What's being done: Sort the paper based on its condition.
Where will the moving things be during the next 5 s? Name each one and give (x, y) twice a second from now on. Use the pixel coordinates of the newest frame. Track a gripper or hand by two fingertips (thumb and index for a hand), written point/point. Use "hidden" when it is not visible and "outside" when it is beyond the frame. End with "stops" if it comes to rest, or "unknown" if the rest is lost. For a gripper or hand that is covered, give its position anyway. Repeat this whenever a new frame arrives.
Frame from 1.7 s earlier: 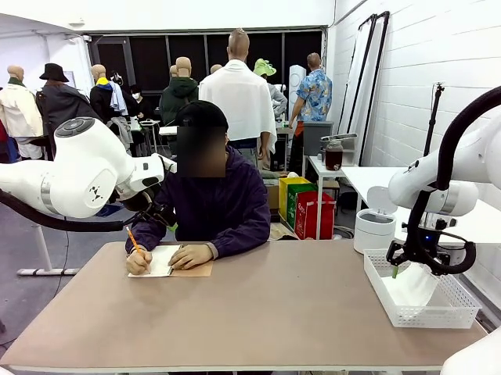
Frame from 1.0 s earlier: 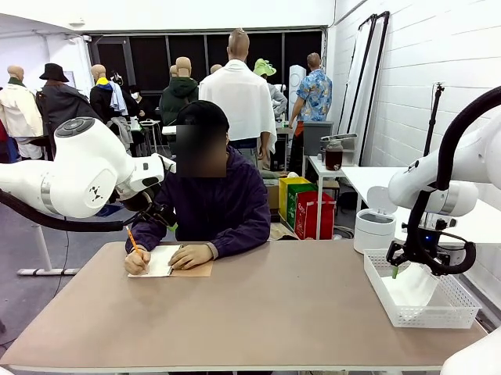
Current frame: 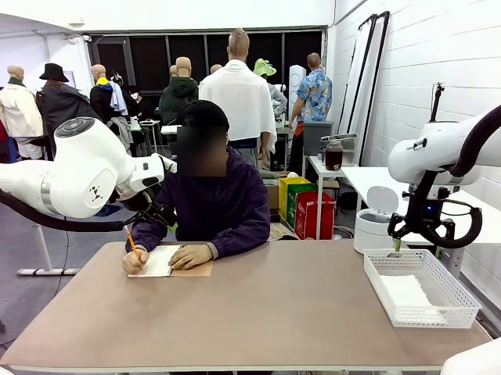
orange pencil: (135, 249) (132, 250) (129, 251) (127, 245) (149, 244) (207, 253) (230, 258) stops
right gripper: (397, 251)/(437, 259) (370, 245)/(397, 247) (343, 240)/(357, 236) (338, 238)/(350, 233) (332, 234)/(342, 229) (315, 227)/(321, 221) (308, 224)/(312, 218) stops
hand on the left: (144, 261)/(142, 267) (140, 261)/(137, 267) (136, 262)/(132, 267) (129, 255)/(124, 259) (134, 254)/(128, 258) (157, 263)/(150, 270) (166, 267)/(159, 272) (165, 269)/(158, 269) (166, 266)/(160, 266) (168, 262)/(164, 266) (168, 264)/(161, 269)
hand on the right: (180, 250)/(169, 264) (180, 250)/(169, 264) (180, 250)/(169, 264) (180, 249)/(169, 260) (191, 250)/(183, 257) (217, 254)/(219, 256) (220, 253)/(227, 254) (207, 248)/(215, 251) (189, 248)/(191, 254) (176, 256)/(165, 268) (176, 257)/(164, 270)

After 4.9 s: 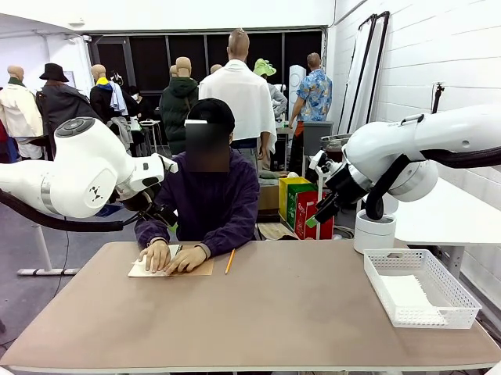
white notebook page: (155, 259) (155, 259) (155, 259) (156, 257) (157, 256) (160, 254) (165, 253) (168, 248) (173, 241) (181, 228) (188, 212)
hand on the left: (168, 264)/(160, 270) (168, 264)/(161, 268) (167, 263)/(161, 267) (167, 264)/(160, 268) (168, 265)/(160, 271) (174, 262)/(165, 268) (185, 253)/(178, 258) (189, 248)/(184, 252) (198, 240)/(194, 245) (208, 224)/(205, 229) (201, 198)/(200, 204)
hand on the right: (176, 257)/(164, 270) (176, 257)/(164, 270) (176, 257)/(164, 270) (176, 256)/(167, 270) (182, 253)/(182, 266) (186, 251)/(190, 263) (190, 251)/(190, 263) (193, 251)/(190, 263) stops

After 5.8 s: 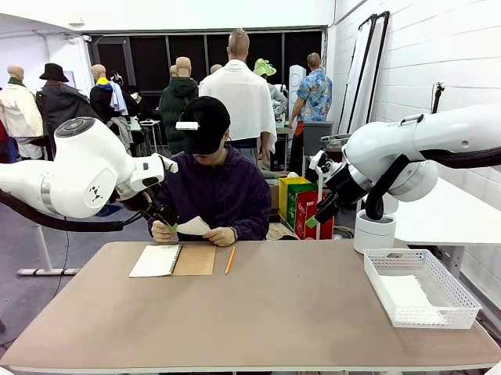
white notebook page: (191, 227) (193, 227) (193, 219) (193, 210) (192, 210) (190, 209) (190, 206) (185, 206) (200, 214) (228, 234) (248, 283)
hand on the left: (175, 227)/(174, 236) (184, 216)/(171, 229) (188, 208)/(182, 219) (192, 200)/(193, 209) (192, 198)/(195, 205) (192, 195)/(197, 201) (195, 192)/(198, 197) (182, 194)/(176, 195) (167, 201)/(169, 217) (175, 219)/(177, 235) (178, 227)/(179, 236)
hand on the right: (208, 230)/(204, 236) (209, 230)/(204, 237) (202, 218)/(195, 224) (194, 206)/(187, 212) (201, 203)/(189, 220) (207, 200)/(190, 228) (200, 200)/(181, 204) (183, 189)/(174, 199) (194, 202)/(191, 211) (222, 227)/(219, 233) (238, 258)/(252, 258)

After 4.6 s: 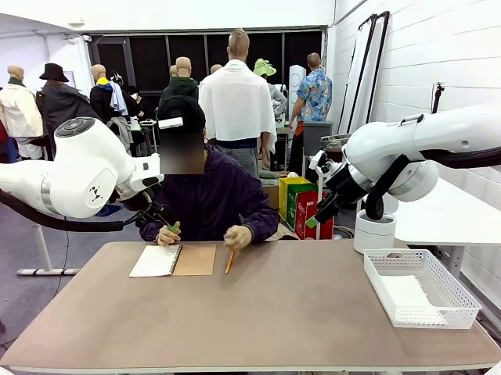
orange pencil: (230, 261) (230, 261) (230, 261) (229, 260) (200, 232) (152, 236) (147, 244) (151, 251) (150, 250) (148, 249) (145, 249)
white notebook page: (234, 238) (251, 295) stops
right gripper: (308, 225)/(312, 220) (308, 225)/(312, 220) (308, 225)/(312, 220) (308, 226)/(312, 220) (287, 242)/(291, 235) (274, 255)/(278, 246) (272, 255)/(276, 246) (261, 264)/(265, 254) (257, 279)/(260, 268) (253, 291)/(255, 280) (252, 295)/(254, 284)
hand on the left: (178, 223)/(179, 237) (179, 228)/(179, 236) (179, 227)/(180, 235) (180, 227)/(179, 238) (194, 220)/(189, 235) (156, 239)/(152, 240) (158, 256)/(156, 260) (164, 262)/(162, 266) (161, 261)/(160, 266) (158, 261)/(157, 266) (155, 261)/(153, 266)
hand on the right: (228, 233)/(225, 237) (241, 264)/(258, 263) (226, 250)/(237, 254) (229, 251)/(236, 254) (205, 223)/(207, 230) (184, 241)/(179, 251) (179, 248)/(172, 262) stops

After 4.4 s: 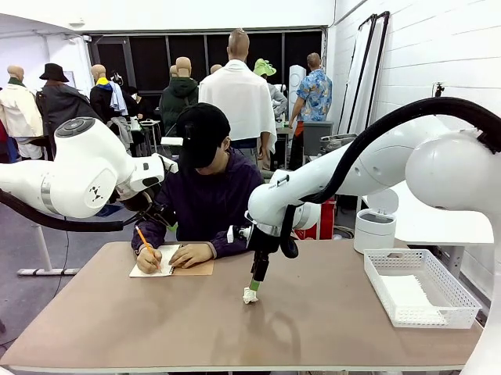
orange pencil: (149, 249) (146, 249) (143, 249) (140, 248) (134, 250) (132, 250) (133, 249) (131, 249) (129, 250) (128, 247) (159, 238)
white notebook page: (250, 295) (250, 295) (250, 295) (250, 295) (250, 294) (253, 287) (283, 261) (320, 248) (326, 246) (342, 231) (364, 210)
right gripper: (253, 291)/(255, 279) (252, 294)/(254, 283) (252, 297)/(253, 287) (251, 301)/(252, 291) (250, 299)/(251, 292) (252, 291)/(254, 286) (282, 264)/(284, 260) (318, 251)/(322, 247) (323, 249)/(328, 245) (339, 233)/(344, 230) (362, 211)/(367, 209)
hand on the left: (159, 261)/(158, 266) (156, 261)/(154, 266) (152, 261)/(150, 265) (149, 261)/(146, 265) (144, 261)/(140, 265) (142, 261)/(139, 266) (142, 261)/(139, 266) (139, 261)/(135, 266) (136, 261)/(133, 265) (130, 258)/(125, 261) (152, 239)/(150, 245)
hand on the right: (180, 250)/(169, 264) (180, 250)/(169, 264) (180, 250)/(169, 264) (180, 250)/(169, 264) (180, 250)/(169, 264) (180, 250)/(169, 264) (180, 250)/(169, 264) (180, 250)/(169, 264) (180, 250)/(169, 264) (181, 249)/(169, 260) (182, 239)/(180, 247)

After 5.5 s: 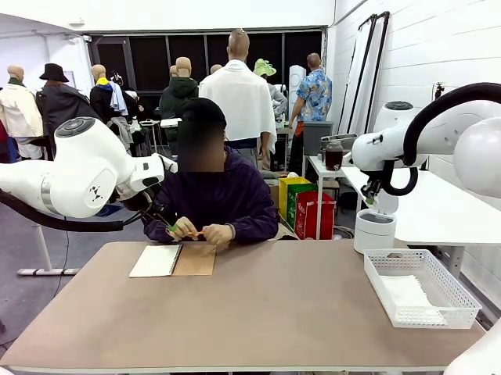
orange pencil: (196, 234) (214, 246) (232, 259) (236, 261) stops
white notebook page: (155, 261) (155, 261) (155, 261) (155, 261) (155, 261) (155, 261) (155, 260) (155, 258) (157, 256) (162, 253) (166, 245)
right gripper: (368, 204)/(373, 202) (368, 206)/(374, 204) (369, 207)/(375, 206) (371, 210)/(378, 208) (372, 212)/(381, 210) (368, 213)/(385, 211) (365, 213)/(386, 211) (363, 213)/(384, 210) (363, 213)/(384, 210) (354, 213)/(372, 210) (335, 218)/(346, 214)
hand on the left: (193, 232)/(196, 237) (181, 248)/(181, 253) (170, 265)/(166, 269) (165, 268)/(159, 269) (165, 269)/(157, 270) (166, 270)/(160, 276) (167, 269)/(162, 273) (166, 267)/(162, 271) (167, 266)/(162, 273) (179, 259)/(173, 265) (190, 248)/(183, 253)
hand on the right: (203, 229)/(204, 236) (215, 241)/(220, 245) (228, 253)/(236, 254) (230, 255)/(240, 255) (230, 255)/(240, 255) (230, 255)/(240, 255) (228, 250)/(237, 251) (207, 248)/(211, 257) (179, 260)/(177, 274) stops

